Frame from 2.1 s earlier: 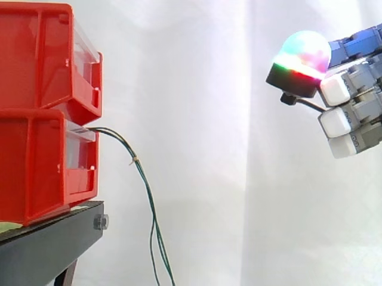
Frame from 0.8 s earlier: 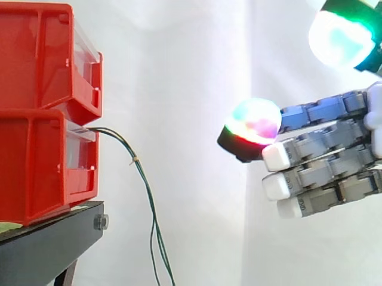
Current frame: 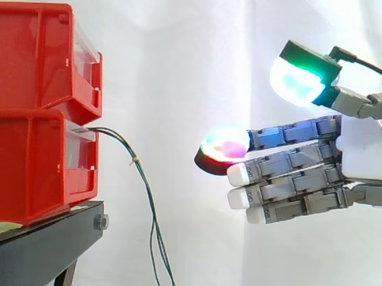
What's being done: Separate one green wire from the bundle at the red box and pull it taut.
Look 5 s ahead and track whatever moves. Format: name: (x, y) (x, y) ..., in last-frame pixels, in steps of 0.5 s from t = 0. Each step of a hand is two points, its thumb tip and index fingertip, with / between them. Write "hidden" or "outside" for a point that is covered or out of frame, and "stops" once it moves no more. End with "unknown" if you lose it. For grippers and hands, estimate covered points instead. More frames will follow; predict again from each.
green wire with tan tie: (148, 189) (148, 189) (148, 189) (148, 189) (144, 193) (131, 193) (130, 193) (128, 194) stops
plain green wire: (149, 191) (149, 191) (149, 191) (149, 191) (145, 192) (133, 192) (135, 192) (130, 194) (128, 194) (129, 194) (131, 194)
plain green wire: (148, 192) (148, 192) (148, 192) (148, 192) (143, 194) (129, 194) (128, 194) stops
five-fingered robot hand: (275, 80)/(207, 146) (254, 120)/(197, 175) (231, 128)/(178, 181) (195, 143)/(141, 198) (189, 154)/(123, 219) (173, 102)/(98, 172) (170, 119)/(97, 188) (164, 167)/(96, 232) (143, 166)/(74, 236) (133, 174)/(69, 247) (135, 160)/(76, 233)

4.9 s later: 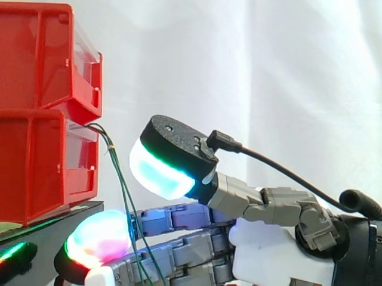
green wire with tan tie: (125, 194) (132, 193) (132, 193) (135, 193) (142, 194) (148, 191) (156, 191) (133, 195) (135, 196) (150, 196) (174, 189)
plain green wire: (129, 194) (141, 194) (142, 193) (145, 193) (152, 194) (158, 189) (168, 190) (145, 194) (142, 195) (154, 193) (185, 185)
plain green wire: (125, 195) (131, 194) (132, 194) (136, 195) (143, 195) (149, 192) (153, 192) (135, 195) (134, 197) (146, 197) (172, 191)
five-fingered robot hand: (135, 167)/(73, 241) (135, 129)/(84, 201) (129, 121)/(84, 199) (131, 122)/(94, 202) (148, 135)/(117, 213) (156, 131)/(130, 208) (149, 112)/(125, 189) (156, 130)/(104, 217) (141, 145)/(84, 230) (131, 150)/(76, 235) (145, 136)/(100, 224)

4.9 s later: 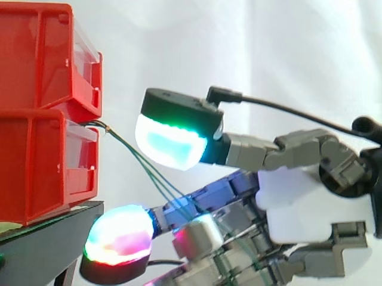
green wire with tan tie: (168, 195) (199, 168) (202, 169) (188, 182) (196, 171) (210, 154) (221, 151) (201, 175) (210, 158) (210, 150) (205, 152)
plain green wire: (177, 190) (217, 166) (221, 168) (204, 181) (218, 172) (233, 153) (241, 149) (217, 171) (231, 157) (230, 147) (226, 146)
plain green wire: (165, 196) (200, 169) (203, 171) (187, 184) (196, 173) (212, 155) (223, 150) (203, 171) (212, 157) (212, 151) (209, 150)
five-fingered robot hand: (141, 143)/(95, 232) (160, 106)/(121, 189) (169, 111)/(139, 189) (161, 134)/(134, 211) (155, 113)/(135, 190) (160, 87)/(140, 165) (174, 94)/(161, 169) (166, 128)/(155, 202) (162, 101)/(151, 176) (149, 81)/(131, 155) (136, 69)/(119, 138)

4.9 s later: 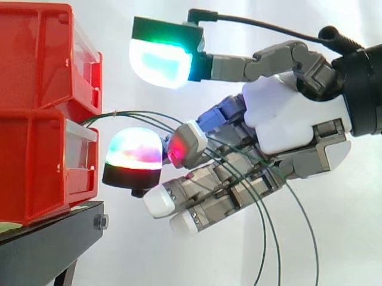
green wire with tan tie: (207, 153) (201, 147) (198, 158) (202, 146) (203, 138) (194, 148) (194, 161) (198, 158) (198, 160) stops
plain green wire: (227, 145) (222, 153) (214, 162) (220, 141) (223, 125) (217, 127) (213, 144) (212, 153) stops
plain green wire: (210, 151) (206, 148) (201, 159) (208, 149) (211, 142) (206, 143) (202, 158) (203, 159) (204, 156) (204, 153) (204, 152)
five-fingered robot hand: (136, 69)/(116, 141) (133, 72)/(132, 123) (140, 85)/(134, 142) (135, 72)/(131, 123) (131, 68)/(129, 109) (133, 82)/(127, 109) (139, 105)/(134, 127) (141, 112)/(134, 129) (141, 106)/(132, 127) (140, 108)/(132, 126) (143, 104)/(132, 126)

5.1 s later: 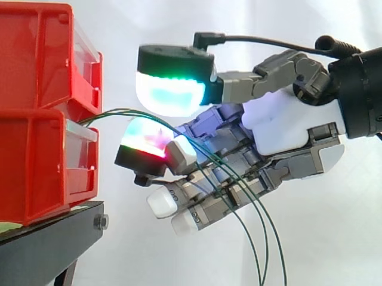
green wire with tan tie: (196, 163) (196, 160) (196, 160) (196, 160) (196, 159) (199, 148) (206, 136) (206, 136) (210, 131) (208, 135) (209, 137)
plain green wire: (211, 152) (211, 151) (211, 151) (211, 151) (223, 150) (224, 139) (225, 128) (246, 126) (269, 128) (269, 127) (258, 127)
plain green wire: (204, 153) (203, 151) (203, 151) (203, 151) (209, 150) (213, 136) (217, 126) (204, 138) (191, 146) (188, 148) (174, 163)
five-fingered robot hand: (143, 102)/(132, 126) (137, 93)/(132, 125) (138, 92)/(132, 125) (138, 91)/(132, 125) (142, 107)/(133, 123) (147, 84)/(135, 108) (149, 64)/(142, 96) (153, 74)/(147, 93) (152, 52)/(148, 91) (154, 74)/(149, 90) (154, 76)/(150, 92)

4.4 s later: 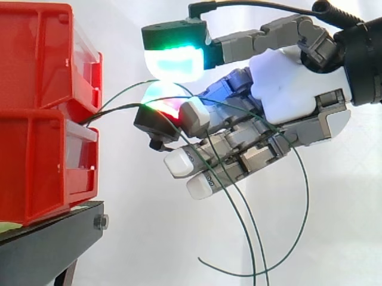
green wire with tan tie: (208, 135) (209, 136) (210, 138) (212, 139) (235, 92) (250, 100) (252, 101) (253, 96) (253, 92) (253, 97) (254, 98)
plain green wire: (271, 127) (260, 127) (249, 127) (238, 127) (165, 176) (145, 188) stops
plain green wire: (191, 145) (177, 160) (162, 175) (148, 189) (145, 190) stops
five-fingered robot hand: (153, 73)/(149, 90) (154, 76)/(150, 92) (155, 78)/(151, 94) (155, 80)/(152, 96) (181, 22)/(175, 34) (204, 69)/(202, 82) (214, 80)/(210, 93) (220, 75)/(212, 87) (227, 70)/(215, 81) (227, 76)/(216, 87) (226, 77)/(216, 89)

